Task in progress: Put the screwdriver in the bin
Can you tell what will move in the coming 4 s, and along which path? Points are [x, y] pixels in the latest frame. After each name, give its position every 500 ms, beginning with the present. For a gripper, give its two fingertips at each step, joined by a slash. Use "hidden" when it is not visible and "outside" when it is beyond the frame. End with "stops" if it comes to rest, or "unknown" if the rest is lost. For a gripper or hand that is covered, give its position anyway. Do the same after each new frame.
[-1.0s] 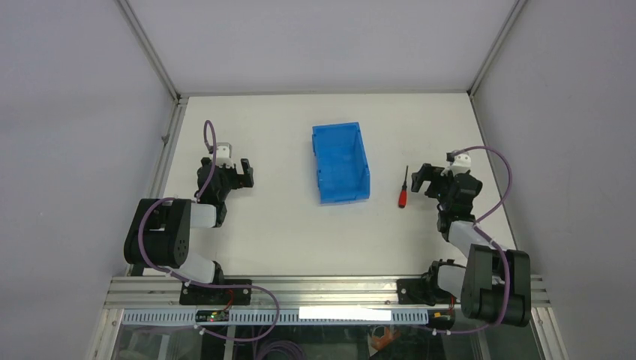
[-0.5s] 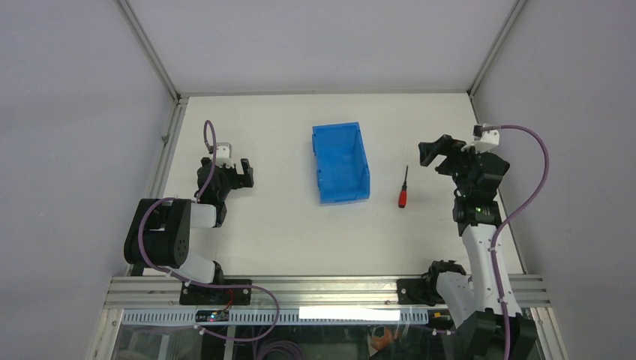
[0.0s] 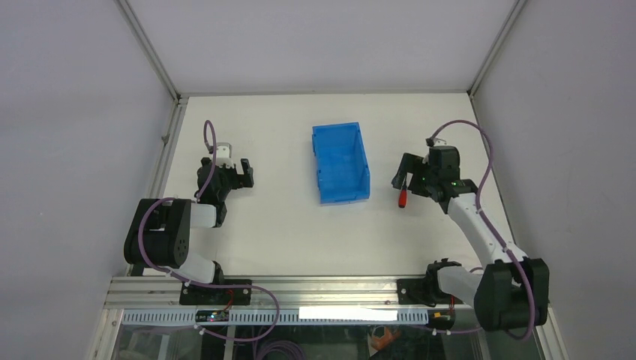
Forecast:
red-handled screwdriver: [403, 189] [403, 189] [406, 189] [408, 145] [349, 151] [338, 171] stops
robot's right gripper: [394, 181]/[420, 188] [396, 198]/[417, 203] [403, 201]/[408, 203] [405, 167]/[411, 168] [353, 169]/[359, 168] [342, 185]/[347, 183] [335, 177]/[346, 173] [383, 140]/[414, 141] [428, 152]/[460, 161]

